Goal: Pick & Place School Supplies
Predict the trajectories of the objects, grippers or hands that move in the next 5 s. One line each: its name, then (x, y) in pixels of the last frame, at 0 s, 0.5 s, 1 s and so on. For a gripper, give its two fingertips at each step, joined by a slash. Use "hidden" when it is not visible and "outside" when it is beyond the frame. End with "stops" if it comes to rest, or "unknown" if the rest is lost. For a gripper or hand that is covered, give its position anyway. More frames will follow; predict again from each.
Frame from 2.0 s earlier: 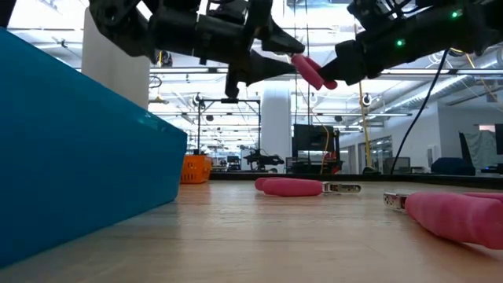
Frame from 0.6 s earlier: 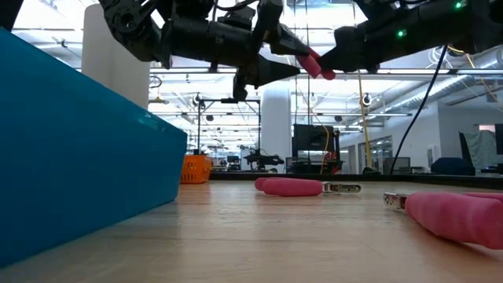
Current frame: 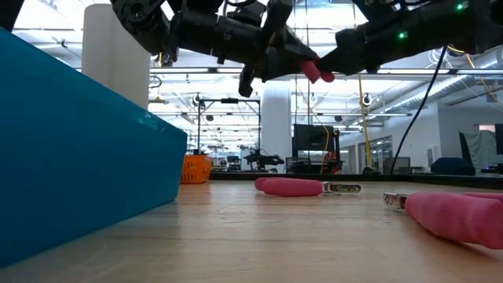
pink-handled hole punch: (313, 66) (275, 38) (149, 17) (24, 28) hidden hidden hidden hidden hidden hidden hidden
pink-handled hole punch: (454, 215) (454, 215) (454, 215) (454, 215) (454, 215) (454, 215) (454, 215) (451, 216) (411, 153) (371, 90) (331, 27)
robot's left gripper: (310, 67)/(314, 61) (284, 36)/(288, 30) outside outside outside (59, 80)/(39, 5) (119, 93)/(119, 48) (141, 97)/(149, 61) (145, 98)/(155, 63) (171, 78)/(187, 38) (239, 33)/outside
robot's right gripper: (317, 64)/(319, 64) (316, 61)/(323, 62) (321, 45)/(328, 48) (321, 42)/(328, 46) (318, 47)/(320, 54) (388, 8)/(375, 35) outside outside outside/(501, 229) (354, 69)/(354, 70) (331, 22)/(333, 20)

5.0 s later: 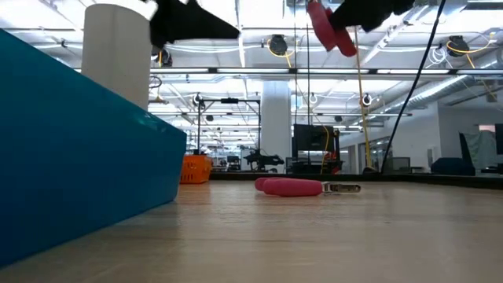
pink-handled hole punch: (331, 27) (322, 30) (313, 33) (309, 31) (310, 33) (300, 31) (239, 6) (133, 27) (28, 47) hidden hidden
robot's left gripper: (239, 33)/outside (265, 71)/(293, 35) (287, 46)/(308, 3) (312, 57)/(332, 18) (311, 30)/(319, 12) (310, 23)/(314, 14) outside (21, 40)/(15, 17) outside outside outside
robot's right gripper: (331, 22)/(333, 20) (323, 32)/(325, 31) (313, 31)/(316, 30) (308, 28)/(310, 28) (311, 27)/(313, 27) (312, 21)/(316, 21) (325, 0)/(329, 1) (309, 11)/(312, 14) (307, 23)/(311, 26) (297, 50)/(299, 55) (329, 137)/(323, 132)

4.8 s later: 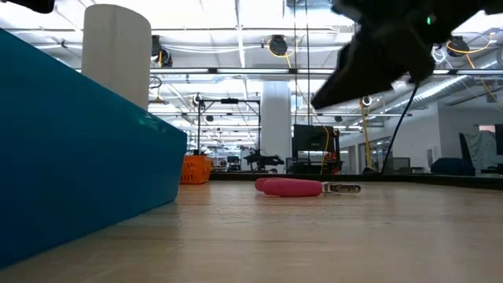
pink-handled hole punch: (304, 187) (304, 187) (305, 187) (304, 151) (304, 115) (303, 79) (302, 37) (302, 24) (301, 22) (277, 25) (155, 22)
robot's left gripper: outside (41, 111)/(49, 73) (101, 96)/(108, 48) (125, 92)/(136, 44) (152, 89)/(167, 44) (215, 67)/(236, 27) (263, 54)/(284, 20) (286, 22)/outside (287, 25)/(301, 3) (292, 22)/(296, 15) outside
robot's right gripper: (313, 98)/(312, 96) (338, 170)/(331, 166) (344, 192)/(334, 189) (342, 202)/(338, 200) (325, 140)/(322, 138) (331, 91)/(329, 89) (324, 50)/(325, 50) (321, 42)/(324, 42) (321, 38)/(324, 38) (320, 42)/(325, 43) (331, 26)/(338, 35)

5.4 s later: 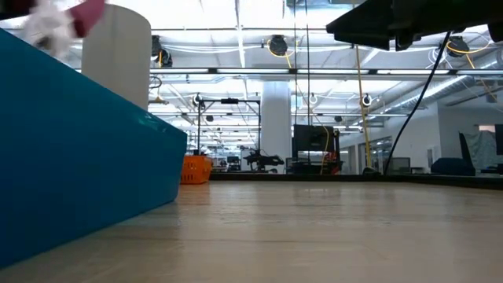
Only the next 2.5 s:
pink-handled hole punch: (57, 20) (38, 61) hidden hidden hidden hidden
robot's left gripper: outside (15, 54)/(9, 21) (71, 51)/(65, 1) outside outside (115, 28)/(94, 2)
robot's right gripper: (330, 27)/(337, 35) (329, 27)/(337, 36) (329, 28)/(337, 37) (335, 40)/(341, 47) outside/(335, 17) outside/(358, 6)

